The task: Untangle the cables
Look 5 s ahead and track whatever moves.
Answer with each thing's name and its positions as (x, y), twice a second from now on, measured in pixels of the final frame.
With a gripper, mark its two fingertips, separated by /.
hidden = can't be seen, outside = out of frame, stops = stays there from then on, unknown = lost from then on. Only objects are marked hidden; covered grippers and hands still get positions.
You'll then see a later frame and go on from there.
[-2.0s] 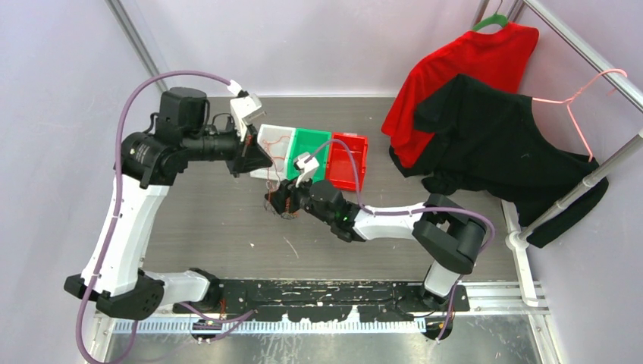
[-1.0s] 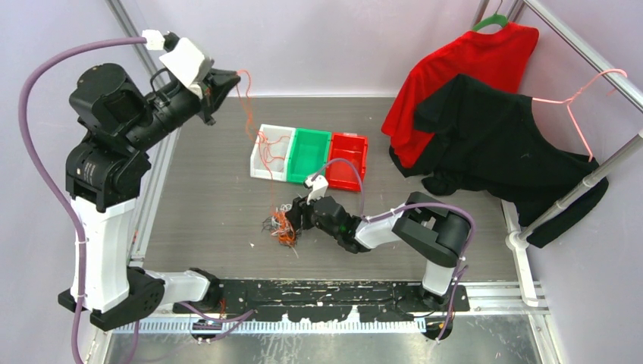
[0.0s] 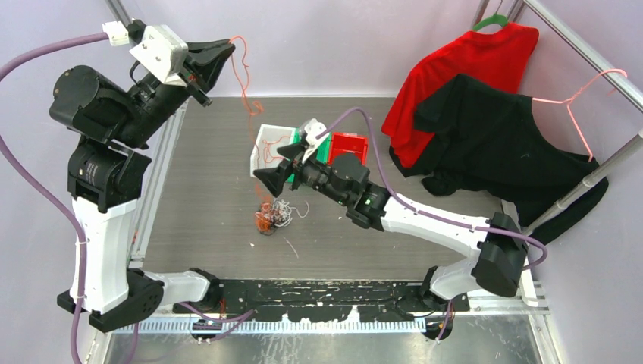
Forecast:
thin orange cable: (250, 116) (244, 102) (222, 82) (131, 37) (238, 74) (248, 78) (273, 104) (275, 112) (277, 120) (276, 132) (271, 146)
robot's left gripper: (233, 42)/(234, 42) (231, 35)/(232, 36) outside outside outside (237, 37)/(237, 38) (259, 52)/(259, 52) (268, 55)/(268, 56) (270, 61)/(271, 61) (272, 78)/(272, 78) (268, 101)/(268, 101)
robot's right gripper: (255, 171)/(276, 150) (240, 187)/(254, 173) (262, 214)/(274, 205) (272, 218)/(285, 210) (269, 209)/(285, 198) (283, 192)/(301, 183) (296, 188)/(316, 181) (305, 184)/(324, 179) stops

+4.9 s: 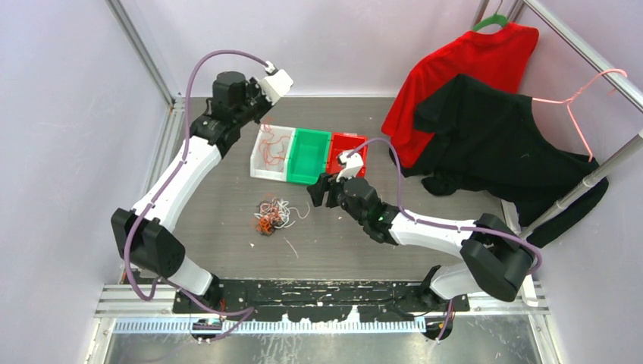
robot's left gripper: (267, 98)/(268, 98) (270, 123)/(270, 124) (273, 138)/(273, 138) (269, 136)/(269, 137) (263, 115)/(276, 130) (254, 143)/(268, 164) (261, 199)/(265, 207) (269, 194)/(272, 200) (270, 199)/(272, 208) (267, 199)/(268, 202) (256, 189)/(273, 197)

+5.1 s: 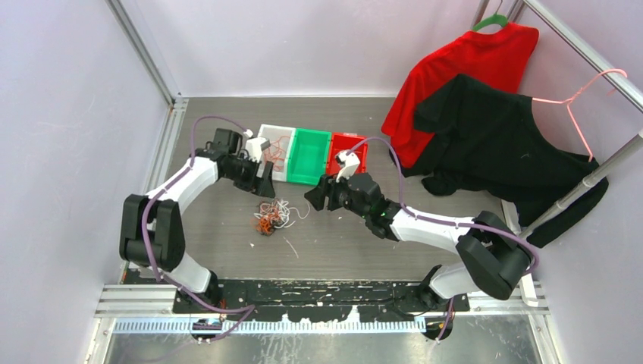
tangled cable bundle: (273, 215) (273, 215) (273, 215) (273, 215) (273, 215) (273, 215) (273, 215) (274, 213) (274, 208) (269, 227) (258, 222)
thin orange cable: (267, 221) (267, 221) (267, 221) (267, 221) (267, 221) (268, 220) (269, 219) (269, 213) (268, 199) (265, 209) (258, 206)
robot's left gripper: (258, 189)/(274, 195) (266, 200)/(275, 202) (269, 192)/(272, 193) (257, 191)/(270, 193) (266, 199)/(274, 199) (271, 198)/(275, 198) (272, 197)/(274, 197) (269, 191)/(269, 191) (265, 182)/(265, 182) (270, 171)/(270, 171) (278, 168)/(278, 168)
robot's right gripper: (306, 194)/(321, 190) (306, 194)/(321, 189) (306, 194)/(320, 189) (307, 193)/(320, 189) (306, 192)/(320, 188) (306, 193)/(320, 188) (307, 193)/(321, 188) (306, 193)/(320, 188) (276, 194)/(293, 183) (269, 195)/(285, 181) (261, 195)/(276, 183)

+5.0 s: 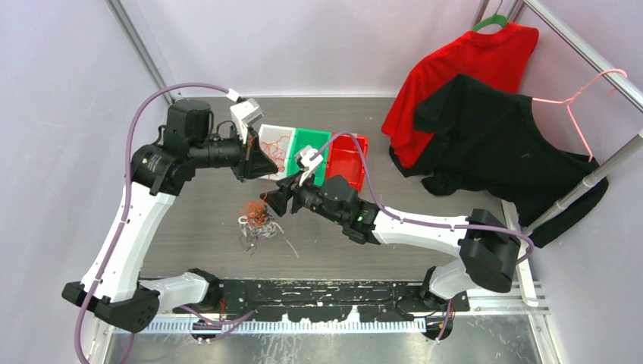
tangled cable bundle: (258, 222) (285, 204) (270, 215) (278, 218) (286, 221) (291, 223) (291, 226) (287, 220) (292, 213) stops
thin orange cable: (258, 206) (283, 190) (270, 196) (275, 193) (279, 191) (282, 181) (281, 157) (240, 61) (254, 111) (268, 141) (270, 150)
robot's left gripper: (278, 168)/(278, 168) (277, 164)/(278, 165) (279, 160)/(280, 160) (280, 158)/(280, 158) (281, 156)/(282, 156) (282, 139)/(283, 140) (273, 102)/(274, 103) (239, 29)/(240, 30) (247, 63)/(248, 64) (264, 105)/(264, 105) (272, 112)/(272, 113)
robot's right gripper: (261, 195)/(276, 183) (286, 196)/(301, 187) (279, 201)/(293, 186) (264, 193)/(276, 182) (264, 189)/(275, 180) (273, 201)/(283, 193) (289, 216)/(300, 209) (289, 218)/(302, 210) (290, 211)/(306, 202) (298, 202)/(315, 193) (301, 200)/(318, 192)

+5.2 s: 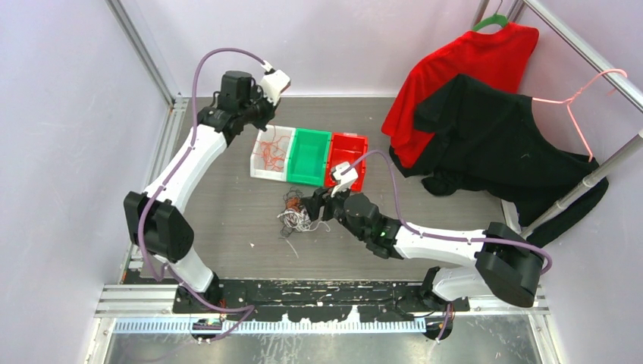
robot's left gripper: (273, 114)/(273, 114) (272, 119)/(272, 119) (272, 140)/(272, 140) (269, 139)/(276, 144) (262, 128)/(281, 143) (268, 192)/(277, 203) (280, 209)/(285, 212) (283, 207)/(284, 207) (270, 199)/(271, 200) (277, 207)/(284, 212) (263, 189)/(271, 193)
robot's right gripper: (303, 198)/(320, 190) (305, 194)/(322, 187) (307, 193)/(323, 186) (308, 194)/(324, 187) (306, 199)/(322, 192) (300, 213)/(315, 205) (303, 211)/(315, 206) (312, 211)/(314, 211) (325, 210)/(326, 210) (317, 199)/(333, 194) (306, 210)/(313, 208)

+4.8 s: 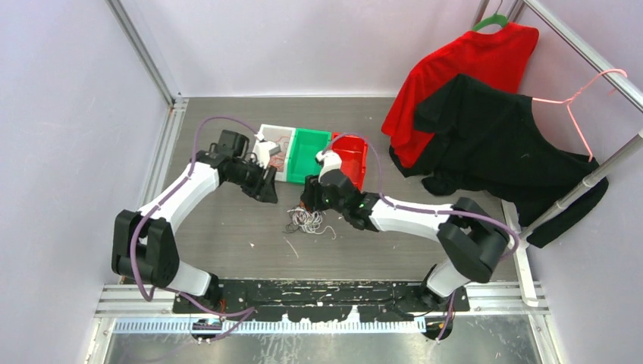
tangled cable bundle: (306, 217) (296, 220) (294, 222) (295, 219) (289, 210) (283, 209) (279, 211) (277, 214) (277, 217) stops
robot's left gripper: (269, 196)/(277, 200) (263, 189)/(270, 194) (267, 197)/(272, 202) (266, 198)/(272, 204) (265, 198)/(271, 204) (265, 194)/(267, 198) (267, 198)/(267, 206) (269, 197)/(270, 202) (263, 197)/(264, 207) (265, 203)/(266, 212) (256, 204)/(256, 204)
robot's right gripper: (302, 198)/(316, 194) (300, 207)/(301, 207) (291, 201)/(295, 200) (303, 207)/(317, 204) (294, 198)/(295, 197) (285, 191)/(286, 191) (282, 194)/(282, 194) (276, 196)/(277, 196) (276, 199)/(277, 199) (274, 201)/(274, 201) (280, 205)/(280, 205)

